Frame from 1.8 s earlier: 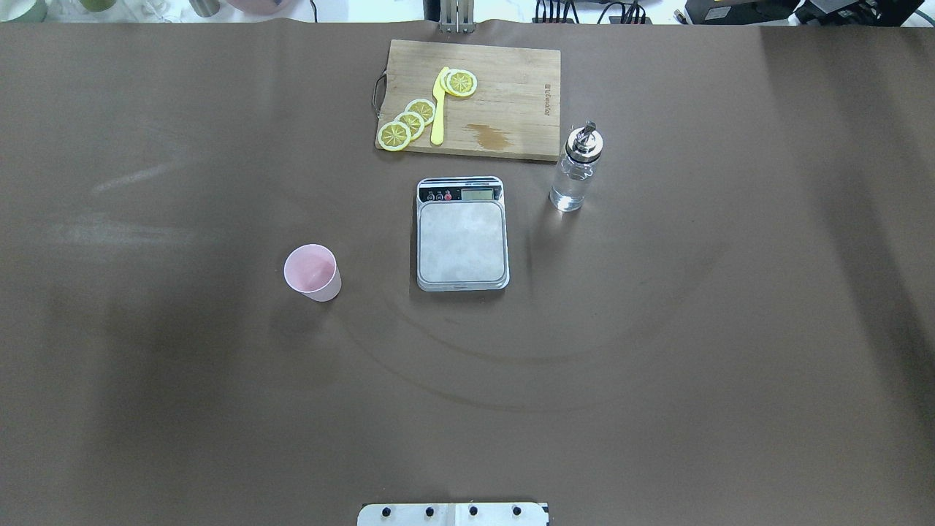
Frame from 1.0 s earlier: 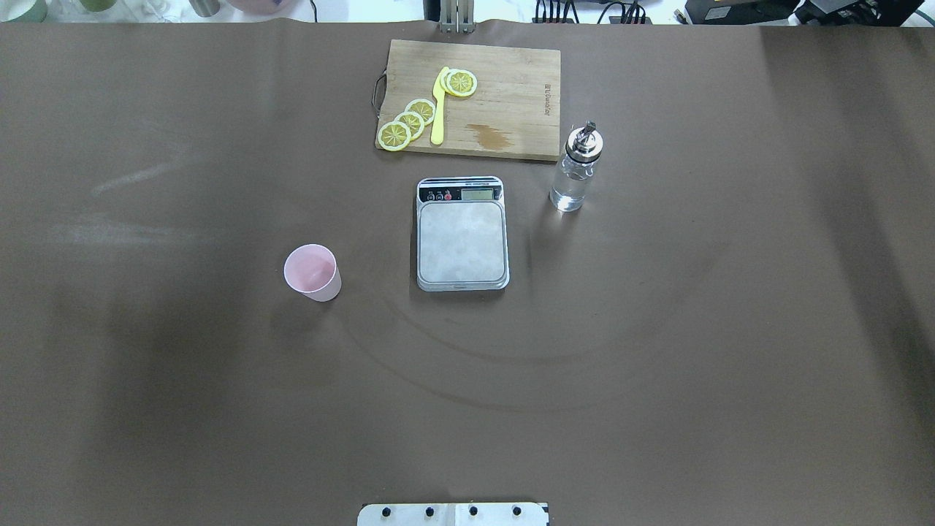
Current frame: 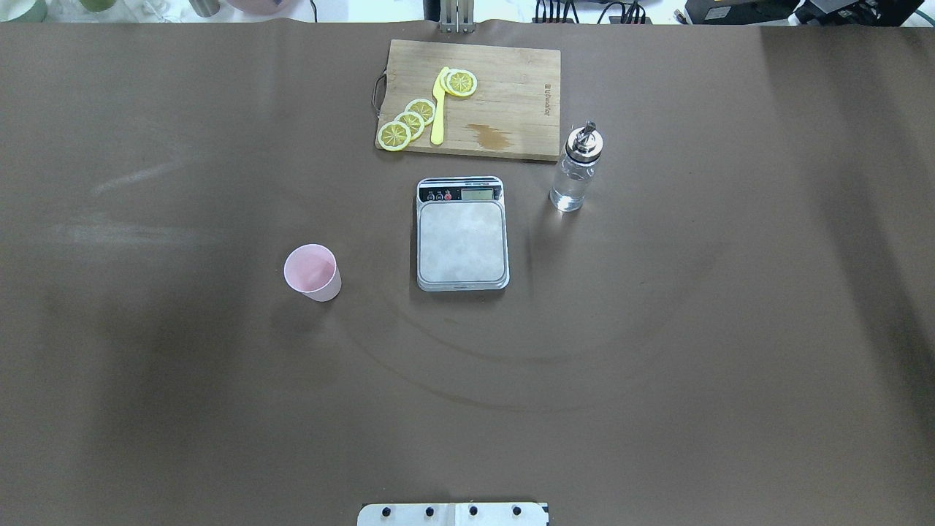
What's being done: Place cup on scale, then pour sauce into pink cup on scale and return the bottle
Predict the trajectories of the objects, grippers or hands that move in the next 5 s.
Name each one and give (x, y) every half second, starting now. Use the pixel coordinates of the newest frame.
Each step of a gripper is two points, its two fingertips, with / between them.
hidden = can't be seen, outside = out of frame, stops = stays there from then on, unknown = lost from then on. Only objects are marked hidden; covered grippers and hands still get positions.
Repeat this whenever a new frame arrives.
pink plastic cup: (313, 273) (313, 273) (313, 273) (313, 273) (313, 273) (313, 273) (313, 273) (314, 273) (317, 260) (348, 227) (401, 197)
robot's left gripper: outside outside outside outside/(57, 156) (193, 220)/(254, 207) (249, 257)/(305, 246) (259, 274)/(309, 266) (273, 284)/(310, 279) (293, 275)/(295, 275) (318, 229)/(320, 229) (378, 199)/(379, 198)

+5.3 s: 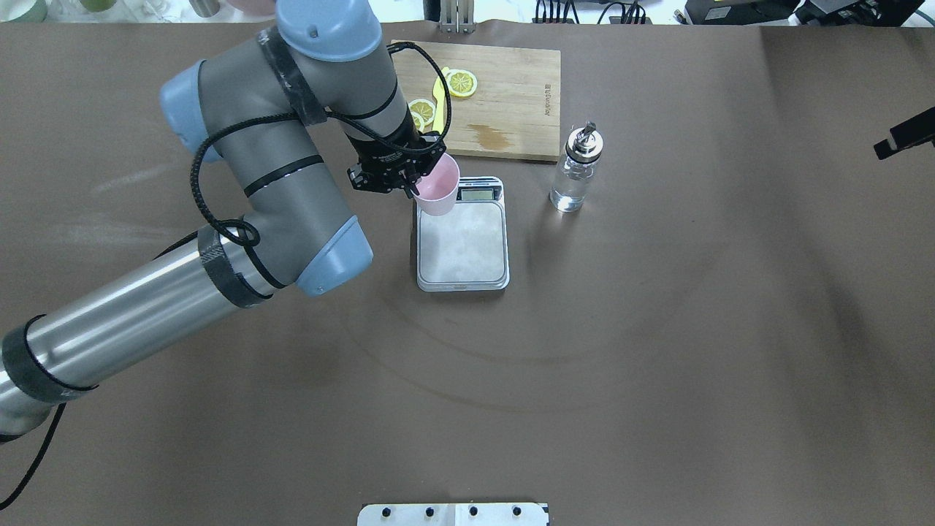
pink plastic cup: (435, 186) (457, 222) stops
robot's left gripper: (409, 193)/(411, 192) (435, 228)/(437, 227) (432, 229)/(444, 224) (376, 195)/(431, 171) (313, 174)/(372, 153) (285, 166)/(345, 145) (236, 155)/(299, 138) (192, 140)/(257, 127) stops
robot's right gripper: (882, 154)/(933, 143) (833, 156)/(886, 147) (820, 155)/(873, 145) (774, 148)/(826, 130) (706, 168)/(760, 144) (642, 214)/(699, 193) (619, 245)/(673, 224) (585, 229)/(637, 214) (571, 201)/(623, 190) (566, 199)/(617, 188) (563, 199)/(613, 188)

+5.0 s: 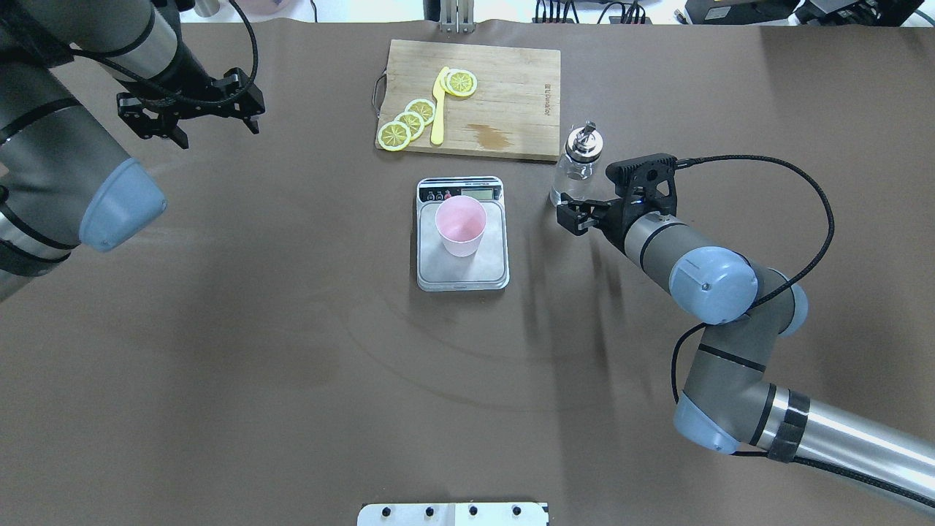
clear glass bottle with metal spout: (576, 169) (576, 169) (576, 169) (574, 167) (572, 165) (570, 161) (567, 156) (565, 177) (572, 192) (572, 187) (563, 181)
robot's left gripper: (189, 142)/(254, 129) (189, 143)/(254, 130) (189, 143)/(253, 130) (189, 144)/(253, 131) (188, 144)/(252, 132) (189, 144)/(253, 132) (187, 142)/(251, 130) (153, 120)/(218, 110) (124, 118)/(190, 111) (114, 116)/(180, 110) (115, 115)/(179, 111)
robot's right gripper: (563, 198)/(613, 188) (558, 190)/(609, 178) (554, 184)/(604, 171) (551, 178)/(599, 167) (551, 174)/(592, 164) (548, 165)/(583, 155) (554, 155)/(591, 139) (552, 195)/(587, 170) (566, 205)/(592, 176) (561, 197)/(578, 167) (556, 193)/(570, 163)

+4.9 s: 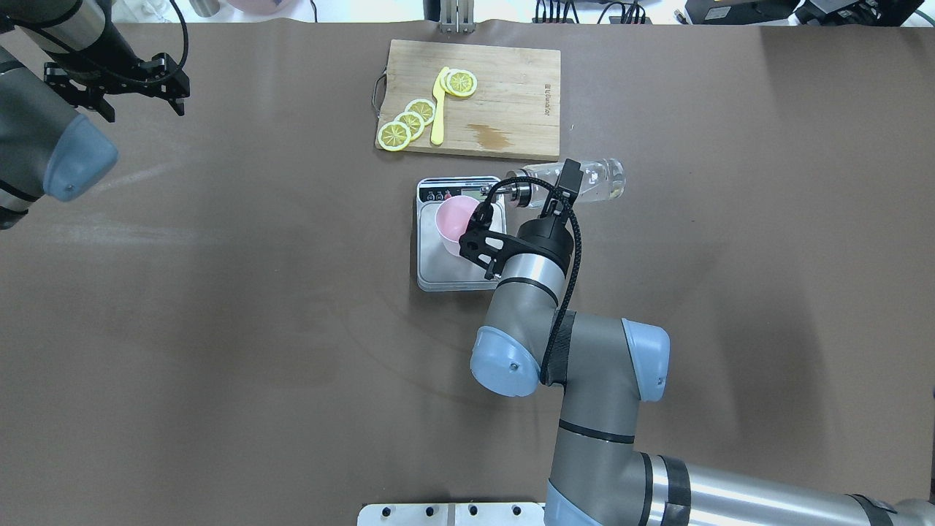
clear glass bottle with metal spout: (564, 183) (561, 176) (560, 171) (560, 167) (560, 163) (552, 165) (539, 169) (552, 160) (586, 157) (620, 159) (654, 162)
robot's right gripper: (556, 194)/(570, 164) (555, 187)/(566, 157) (555, 180)/(563, 151) (555, 176)/(561, 149) (557, 173)/(561, 147) (551, 170)/(557, 144) (533, 178)/(549, 151) (545, 165)/(576, 138) (573, 162)/(615, 145) (605, 159)/(647, 154) (632, 161)/(672, 162)

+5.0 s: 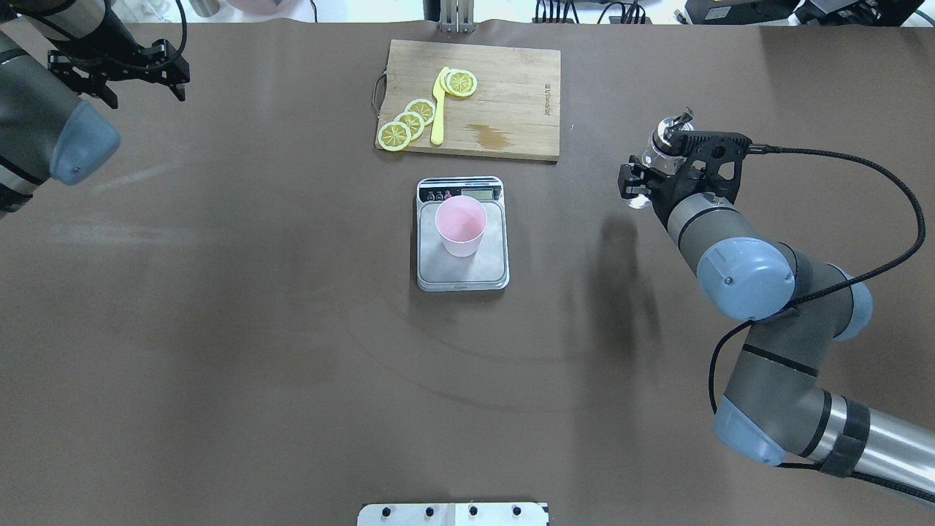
clear glass bottle with metal spout: (657, 162) (652, 175) (648, 182) (645, 188) stops
robot's left gripper: (117, 102)/(180, 96) (118, 102)/(180, 96) (117, 103)/(180, 97) (117, 103)/(180, 98) (117, 103)/(180, 98) (116, 103)/(179, 98) (115, 103)/(178, 98) (115, 100)/(178, 95) (26, 81)/(93, 89) outside outside
robot's right gripper: (632, 162)/(671, 163) (629, 174)/(667, 175) (626, 181)/(663, 181) (623, 184)/(660, 184) (614, 190)/(668, 189) (621, 203)/(676, 202) (648, 224)/(708, 222) (719, 145)/(789, 138) (841, 117)/(911, 107) (885, 173)/outside (926, 166)/outside

